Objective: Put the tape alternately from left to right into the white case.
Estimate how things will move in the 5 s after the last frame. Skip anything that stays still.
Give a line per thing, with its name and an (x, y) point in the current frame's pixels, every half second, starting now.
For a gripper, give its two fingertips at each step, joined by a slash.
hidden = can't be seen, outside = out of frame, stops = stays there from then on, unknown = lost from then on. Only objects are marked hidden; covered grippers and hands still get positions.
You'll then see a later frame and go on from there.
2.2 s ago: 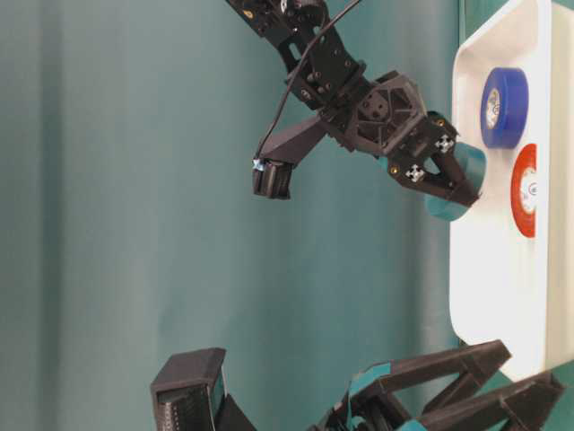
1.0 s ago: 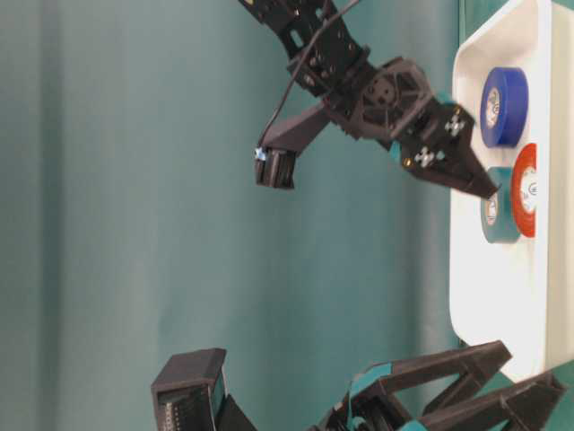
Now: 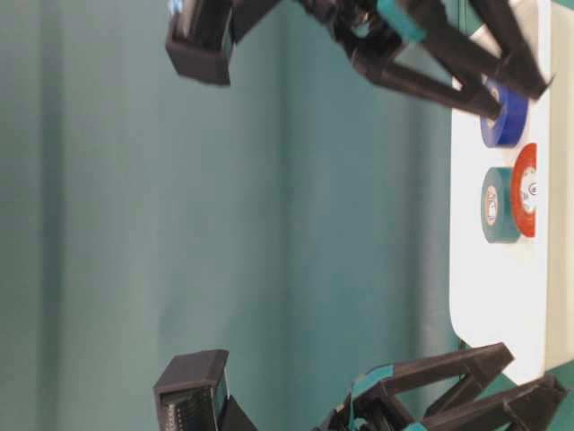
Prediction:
left gripper: (510, 352)/(565, 386) (521, 370)/(569, 398) (556, 429)/(572, 429) outside outside outside outside outside outside outside (467, 355)/(475, 374)
right gripper: (497, 113)/(543, 92) (507, 82)/(556, 46) stops

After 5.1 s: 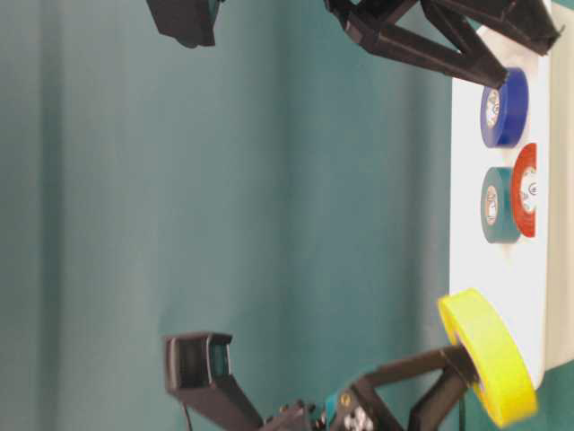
yellow tape roll: (487, 357) (471, 315) (467, 299) (466, 290) (495, 282) (501, 278) stops
left gripper: (467, 355)/(475, 374) (458, 313)/(464, 327) (457, 297)/(462, 308) (458, 287)/(463, 295) (461, 280)/(467, 286) (450, 285)/(462, 290) (430, 328)/(470, 339) (443, 368)/(490, 401) (461, 395)/(511, 428) (469, 402)/(520, 429) (470, 402)/(521, 429)
right gripper: (504, 81)/(554, 45) (505, 80)/(556, 44) (505, 80)/(556, 44) (505, 80)/(556, 44) (505, 80)/(556, 44) (505, 80)/(556, 44) (506, 80)/(556, 44) (506, 80)/(556, 44) (510, 76)/(561, 38) (532, 63)/(570, 22) (555, 69)/(572, 27)

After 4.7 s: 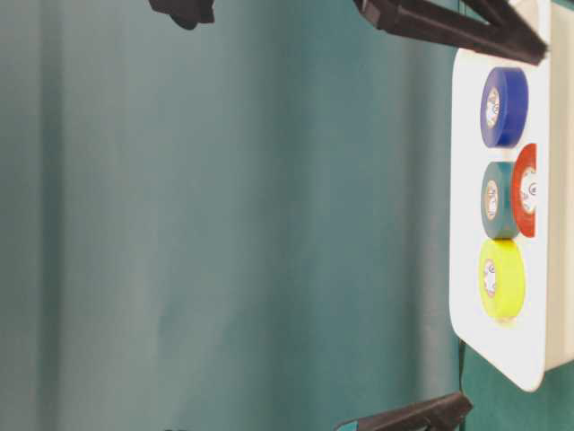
white tape roll: hidden hidden hidden hidden hidden hidden hidden (538, 90) (490, 79) (467, 78) (505, 91)
right gripper: (543, 57)/(572, 13) (562, 76)/(572, 36) (572, 92)/(572, 57) (572, 99)/(572, 72) (572, 97)/(572, 90) (572, 99)/(572, 90) (550, 104)/(556, 93) (521, 105)/(531, 92) (474, 89)/(482, 79) (451, 84)/(459, 75) (451, 87)/(460, 78)

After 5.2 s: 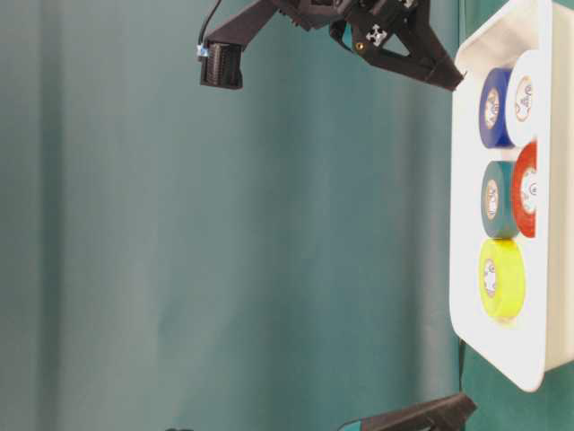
left gripper: (473, 403)/(524, 429) (471, 401)/(520, 429) (467, 397)/(511, 429) (465, 396)/(508, 429) (498, 381)/(535, 424) (550, 353)/(572, 406) (572, 321)/(572, 357) (572, 314)/(572, 343) (572, 312)/(572, 333) (571, 323)/(572, 337) (549, 321)/(561, 341)
right gripper: (453, 88)/(463, 79) (449, 80)/(471, 75) (448, 69)/(478, 57) (458, 56)/(492, 29) (465, 48)/(501, 17) (467, 47)/(503, 16) (474, 41)/(510, 9) (480, 36)/(517, 4) (485, 33)/(521, 0) stops

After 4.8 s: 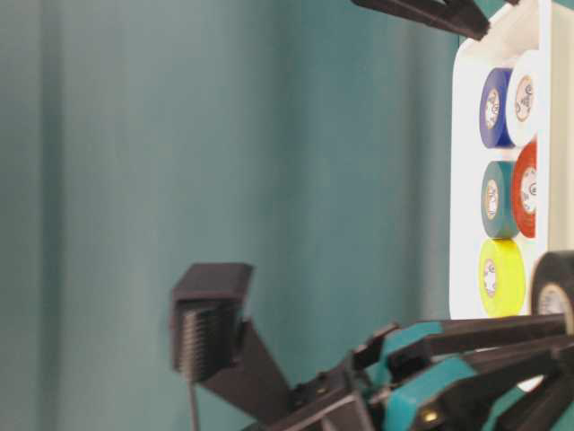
black tape roll: (568, 312) (525, 306) (482, 300) (496, 302) (521, 298) (536, 293) stops
left gripper: (565, 325)/(572, 348) (521, 315)/(539, 329) (477, 304)/(503, 310) (493, 305)/(519, 308) (492, 302)/(528, 310) (480, 295)/(527, 312) (489, 300)/(542, 327) (505, 325)/(560, 359) (476, 348)/(528, 386) (447, 371)/(492, 409) (419, 390)/(455, 428)
right gripper: (485, 33)/(521, 0) (485, 33)/(521, 0) (485, 33)/(521, 0) (485, 33)/(521, 0) (485, 33)/(521, 0) (485, 33)/(521, 0) (485, 33)/(521, 0) (482, 30)/(517, 0) (476, 23)/(511, 0) outside outside

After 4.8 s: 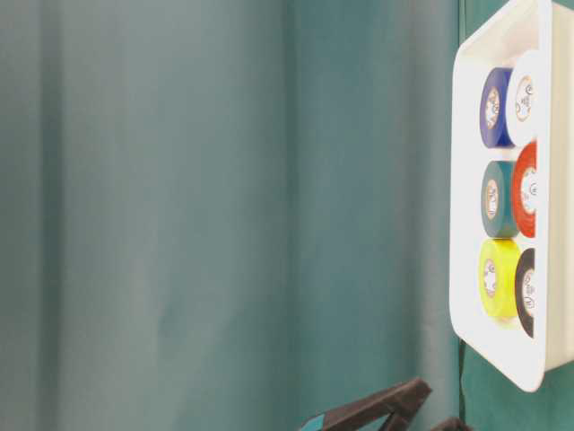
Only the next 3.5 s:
left gripper: (428, 386)/(466, 427) (403, 397)/(436, 429) outside outside outside outside outside outside

